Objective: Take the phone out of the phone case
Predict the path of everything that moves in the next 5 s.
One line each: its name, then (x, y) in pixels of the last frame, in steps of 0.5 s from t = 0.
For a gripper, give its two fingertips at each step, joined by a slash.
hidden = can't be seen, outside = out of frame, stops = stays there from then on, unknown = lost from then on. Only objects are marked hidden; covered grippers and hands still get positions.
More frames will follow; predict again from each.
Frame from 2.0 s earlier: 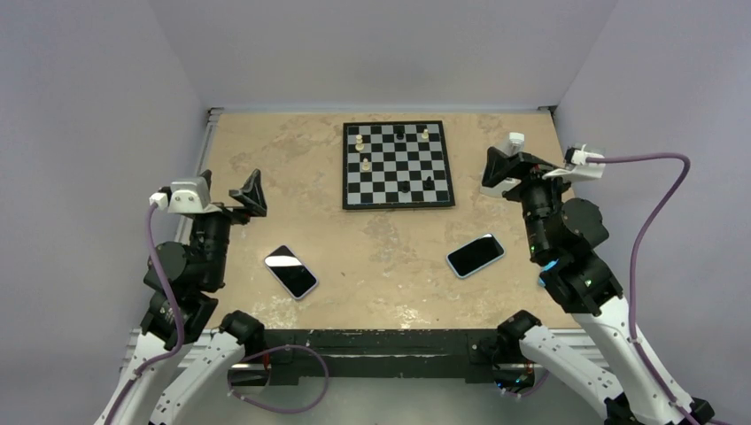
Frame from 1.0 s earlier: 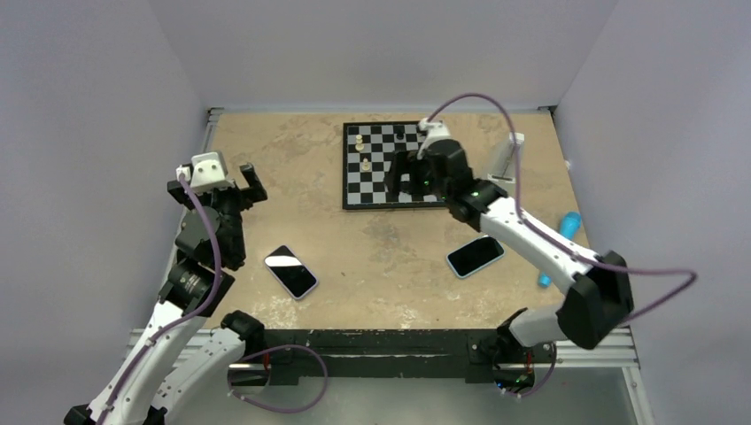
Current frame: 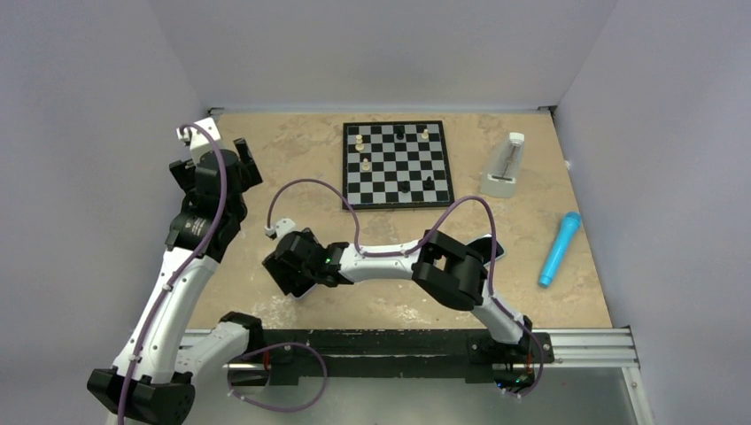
black smartphone: (291, 272) (291, 272) (291, 272) (292, 272) (321, 269) (331, 254) (330, 267) (330, 271) (330, 271) (331, 270) (349, 252)
lavender phone case: (291, 272) (291, 272) (291, 272) (292, 272) (321, 269) (331, 254) (330, 267) (330, 271) (330, 271) (331, 270) (349, 252)
robot's left gripper: (200, 178)/(241, 163) (206, 181)/(245, 167) (218, 201)/(256, 187) (206, 233)/(243, 214) (217, 240)/(251, 222) (272, 248)/(299, 237) (275, 274)/(295, 253) (241, 278)/(259, 252) (244, 274)/(265, 251) stops
robot's right gripper: (283, 280)/(308, 258) (282, 284)/(306, 261) (286, 285)/(305, 265) (292, 285)/(311, 265) (318, 272)/(340, 259) (322, 254)/(341, 251) (324, 274)/(345, 264) (324, 272)/(348, 257) (314, 269)/(338, 253) (315, 269)/(335, 255) (328, 263)/(349, 253)

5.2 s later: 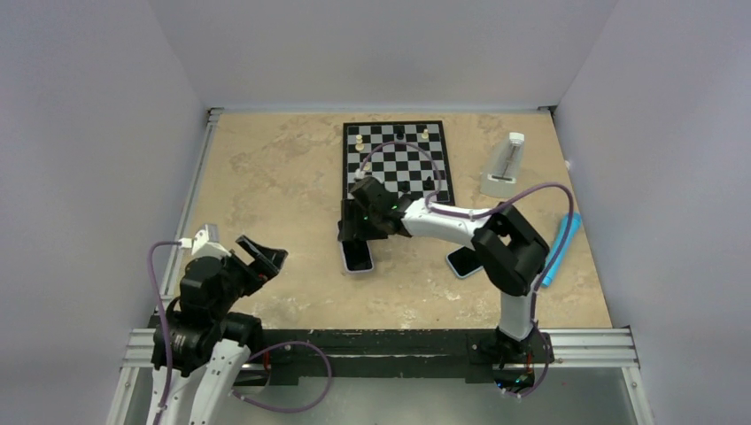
black smartphone: (356, 245) (347, 227) (335, 237) (330, 244) (341, 272) (345, 286) (343, 264) (339, 233) (338, 232) (340, 233) (350, 248)
lavender phone case: (356, 245) (347, 227) (335, 237) (330, 244) (341, 272) (345, 286) (343, 264) (339, 233) (338, 232) (340, 233) (350, 248)
robot's left gripper: (261, 267)/(284, 251) (312, 259)/(337, 257) (323, 245)/(337, 244) (324, 245)/(327, 245) (335, 281)/(337, 283) (341, 290)/(341, 293) (295, 245)/(315, 249) (320, 231)/(329, 228) (326, 216)/(329, 215) (329, 216)/(330, 216) (346, 226)/(347, 226)
robot's right gripper: (342, 239)/(364, 237) (337, 210)/(352, 224) (330, 226)/(344, 242) (327, 230)/(348, 233) (358, 273)/(365, 247) (356, 291)/(355, 288) (352, 268)/(353, 266) (345, 241)/(346, 241) (342, 241)/(342, 241) (343, 249)/(344, 247) (352, 271)/(351, 265)

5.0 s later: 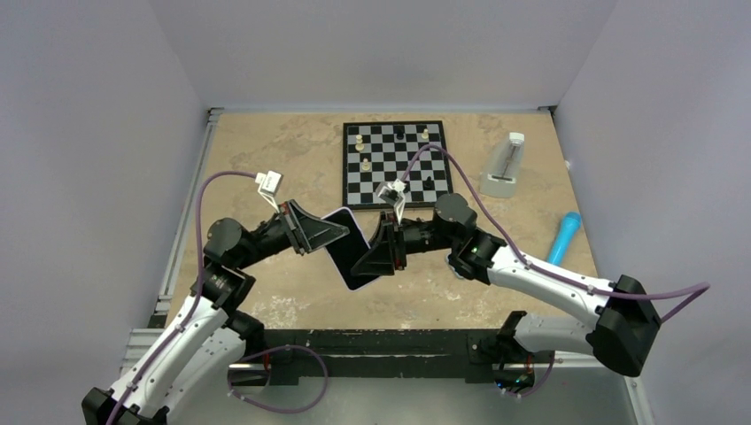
black smartphone: (351, 249) (345, 247) (340, 245) (340, 245) (339, 247) (336, 249) (326, 234) (316, 217) (311, 205) (306, 204) (304, 205)
lavender phone case: (351, 249) (345, 247) (340, 245) (340, 245) (339, 247) (336, 249) (326, 234) (316, 217) (311, 205) (306, 204) (304, 205)
robot's left gripper: (347, 227)/(347, 227) (345, 229)/(346, 229) (342, 226)/(342, 227) (346, 228)/(347, 228) (347, 228)/(348, 228) (347, 230)/(346, 230) (328, 209)/(327, 208) (317, 192)/(316, 191) (304, 181)/(302, 181) (300, 180)/(298, 180) (298, 182)/(296, 182)
robot's right gripper: (351, 271)/(351, 266) (345, 268)/(345, 267) (349, 270)/(349, 262) (367, 284)/(362, 271) (361, 284)/(359, 281) (356, 289)/(354, 285) (336, 266)/(335, 262) (338, 255)/(345, 232) (316, 248)/(324, 233) (311, 250)/(316, 237) (305, 244)/(308, 234)

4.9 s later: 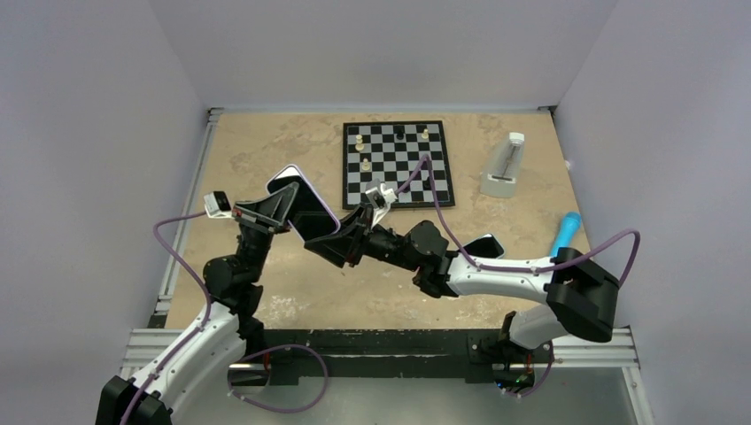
black smartphone: (304, 204) (302, 212) (301, 219) (307, 223) (309, 232) (308, 228) (307, 231) (306, 232) (301, 226) (295, 218) (290, 213)
lavender phone case: (304, 204) (302, 212) (301, 219) (307, 223) (309, 232) (308, 228) (307, 231) (306, 232) (301, 226) (295, 218) (290, 213)
robot's left gripper: (298, 182)/(296, 182) (295, 183)/(294, 183) (303, 199)/(301, 197) (309, 199)/(307, 197) (311, 206)/(310, 206) (310, 202)/(311, 202) (310, 205)/(310, 206) (308, 208)/(308, 208) (309, 200)/(308, 200) (304, 199)/(302, 199) (296, 187)/(295, 187)
robot's right gripper: (305, 242)/(309, 234) (301, 243)/(303, 239) (298, 255)/(301, 248) (303, 261)/(303, 256) (323, 269)/(325, 255) (335, 283)/(334, 263) (330, 282)/(327, 267) (323, 273)/(322, 272) (317, 267)/(315, 265) (311, 263)/(309, 260) (309, 247)/(309, 245)

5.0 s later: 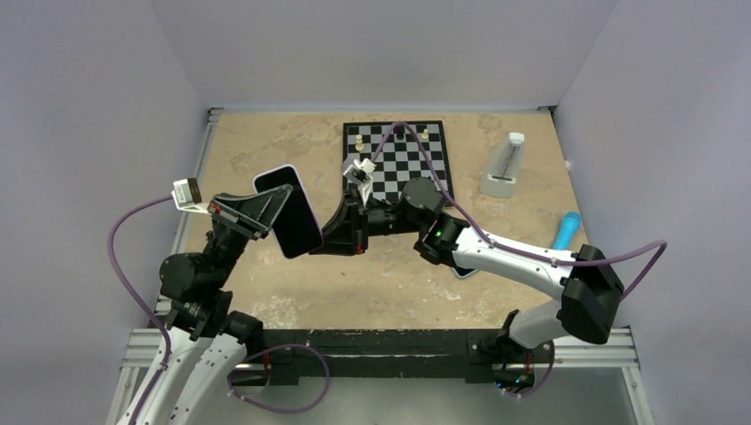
black smartphone: (289, 211) (304, 237) (309, 236) (309, 236) (309, 236) (309, 235) (309, 233) (313, 227) (323, 214) stops
lavender phone case: (289, 211) (304, 237) (309, 236) (309, 236) (309, 236) (309, 235) (309, 233) (313, 227) (323, 214) stops
robot's left gripper: (295, 186)/(294, 187) (310, 210)/(310, 211) (314, 210)/(314, 210) (315, 210)/(314, 210) (313, 211)/(313, 211) (315, 210)/(315, 210) (313, 206)/(313, 206) (311, 221)/(316, 226) (294, 243)/(307, 256) (300, 243)/(312, 256) (306, 239)/(315, 250)
robot's right gripper: (308, 246)/(308, 244) (343, 267)/(347, 255) (339, 264)/(338, 260) (336, 266)/(334, 262) (339, 268)/(338, 263) (335, 268)/(333, 263) (315, 261)/(314, 258) (314, 257)/(314, 257) (328, 242)/(328, 241) stops

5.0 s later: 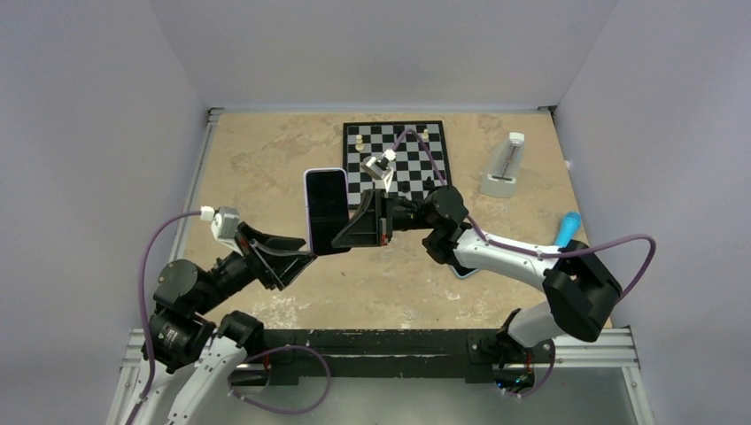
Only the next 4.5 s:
black smartphone: (327, 211) (322, 219) (330, 270) (362, 260) (377, 266) (376, 270) (349, 269) (324, 271) (323, 278) (327, 283)
lavender phone case: (327, 211) (322, 219) (300, 226) (311, 178) (316, 150) (317, 164) stops
robot's left gripper: (305, 240)/(315, 251) (312, 237)/(312, 237) (296, 246)/(297, 245) (303, 195)/(305, 195) (309, 151)/(310, 151) (297, 173)/(312, 168) (284, 157)/(308, 150) (283, 177)/(308, 174) stops
robot's right gripper: (331, 243)/(331, 243) (325, 251)/(324, 251) (335, 298)/(335, 298) (364, 282)/(365, 281) (379, 293)/(379, 293) (378, 295)/(378, 295) (352, 292)/(352, 292) (322, 292)/(323, 292) (313, 293)/(325, 301) (318, 294)/(338, 303)

